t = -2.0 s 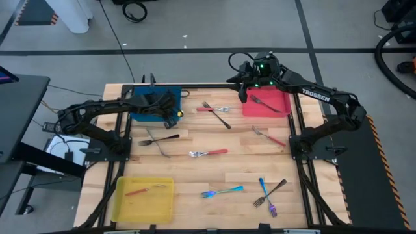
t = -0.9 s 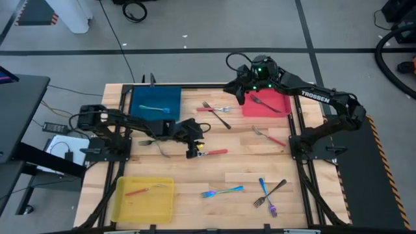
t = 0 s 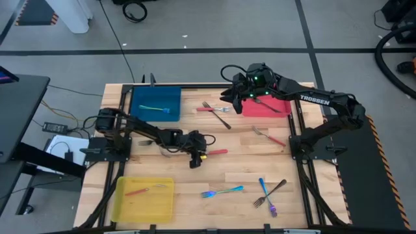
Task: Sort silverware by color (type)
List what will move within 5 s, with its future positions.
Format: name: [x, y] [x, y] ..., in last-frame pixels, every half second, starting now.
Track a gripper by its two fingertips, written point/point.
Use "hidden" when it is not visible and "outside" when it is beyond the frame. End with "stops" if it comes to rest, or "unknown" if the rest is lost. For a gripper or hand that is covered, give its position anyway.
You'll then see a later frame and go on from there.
red-handled silver fork: [209, 153] [209, 153] [202, 153] [188, 157] [162, 182] [147, 190] [148, 187] stops
red-handled silver fork: [146, 190] [146, 190] [146, 190] [146, 190] [146, 190] [146, 190] [146, 192] [146, 196] stops
robot's left gripper: [206, 152]/[206, 156] [206, 153]/[206, 153] [201, 152]/[201, 153] [186, 157]/[185, 158] [157, 181]/[157, 182] [144, 190]/[144, 191] [146, 186]/[146, 187] [148, 184]/[149, 190] [164, 175]/[164, 181] [171, 141]/[172, 147] [168, 121]/[170, 126]
robot's right gripper: [220, 99]/[221, 95] [221, 101]/[222, 96] [222, 101]/[222, 97] [223, 102]/[224, 98] [224, 104]/[225, 100] [223, 106]/[225, 102] [223, 108]/[224, 104] [222, 108]/[223, 104] [210, 117]/[210, 113] [210, 121]/[210, 116] [225, 100]/[226, 94]

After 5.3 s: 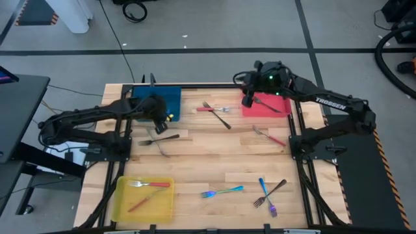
black fork: [159, 139] [159, 139] [159, 139] [159, 139] [159, 139] [159, 139] [159, 139] [161, 137] [164, 135] [181, 121] [203, 102]
robot's left gripper: [164, 112]/[166, 117] [162, 115]/[164, 119] [165, 123]/[167, 127] [165, 125]/[167, 129] [167, 132]/[169, 136] [166, 137]/[168, 142] [163, 137]/[165, 142] [164, 139]/[164, 139] [167, 135]/[168, 135] [186, 116]/[186, 116] [210, 94]/[210, 94]
robot's right gripper: [234, 85]/[236, 80] [241, 75]/[243, 70] [240, 73]/[243, 68] [244, 67]/[247, 63] [244, 68]/[247, 64] [241, 69]/[244, 64] [240, 70]/[243, 65] [240, 70]/[243, 66] [240, 70]/[243, 66] [239, 76]/[241, 71] [229, 91]/[230, 87]

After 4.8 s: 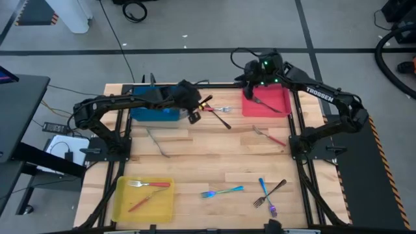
black fork: [196, 108] [210, 94] [212, 91] [213, 90] [213, 90] hidden [264, 90] [267, 95] [267, 99] stops
robot's left gripper: [201, 104]/[201, 104] [217, 90]/[217, 91] [220, 86]/[220, 86] [221, 85]/[221, 86] [220, 87]/[221, 88] [214, 90]/[216, 95] [203, 95]/[204, 99] [188, 98]/[189, 103] [186, 98]/[187, 102] [185, 97]/[187, 101] [191, 93]/[192, 98]
robot's right gripper: [233, 85]/[234, 80] [224, 89]/[225, 84] [222, 85]/[223, 79] [219, 82]/[221, 78] [221, 83]/[221, 82] [242, 83]/[242, 82] [261, 83]/[261, 83] [264, 93]/[264, 93] [261, 98]/[263, 96] [256, 99]/[258, 95] [255, 99]/[258, 95]

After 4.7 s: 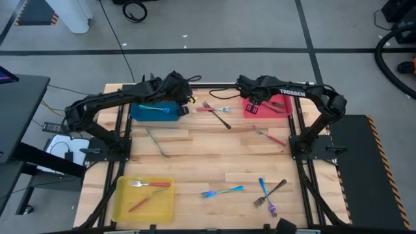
robot's left gripper: [189, 93]/[190, 98] [194, 96]/[194, 101] [196, 110]/[196, 114] [197, 132]/[196, 137] [196, 155]/[195, 160] [195, 168]/[194, 173] [199, 167]/[199, 172] [200, 162]/[200, 167] [201, 163]/[201, 168] stops
robot's right gripper: [256, 98]/[258, 94] [253, 106]/[256, 102] [258, 133]/[261, 129] [263, 160]/[266, 155] [263, 185]/[264, 180] [249, 193]/[249, 188] [230, 192]/[229, 187] [219, 191]/[218, 186] [220, 196]/[219, 191] [221, 194]/[220, 190] [221, 189]/[221, 189]

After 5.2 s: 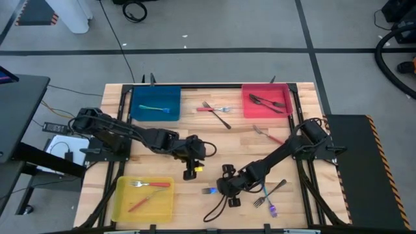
iridescent blue fork: [223, 189] [229, 163] [242, 131] [246, 105] [240, 104] [239, 104] [239, 105] [230, 102] [208, 95] [187, 88] [169, 86]
robot's left gripper: [204, 160]/[204, 165] [202, 147]/[202, 152] [214, 124]/[215, 129] [226, 99]/[228, 104] [227, 100]/[228, 105] [228, 95]/[229, 100] [227, 92]/[227, 93] [225, 88]/[225, 88] [206, 81]/[206, 81] [176, 76]/[176, 76] [174, 70]/[174, 70]
robot's right gripper: [221, 189]/[221, 188] [227, 164]/[227, 163] [238, 129]/[238, 128] [245, 101]/[245, 101] [237, 103]/[237, 103] [236, 105]/[236, 105] [233, 105]/[234, 105] [232, 106]/[233, 103] [235, 101]/[238, 97] [242, 90]/[245, 86] [252, 75]/[256, 72]

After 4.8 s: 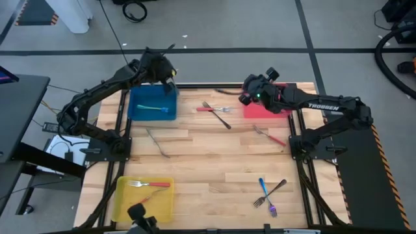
iridescent blue fork: [174, 84] [162, 90] [151, 96] [147, 103] [148, 108] stops
robot's left gripper: [172, 73]/[172, 73] [170, 73]/[170, 73] [152, 84]/[152, 84] [151, 94]/[151, 94] [152, 95]/[153, 98] [164, 100]/[165, 104] [179, 106]/[179, 109] [182, 109]/[183, 112] stops
robot's right gripper: [249, 79]/[252, 76] [253, 73]/[257, 70] [252, 73]/[256, 70] [248, 77]/[251, 74] [248, 77]/[251, 74] [227, 85]/[229, 82] [220, 98]/[221, 94] [218, 107]/[219, 104] [217, 111]/[217, 108] stops

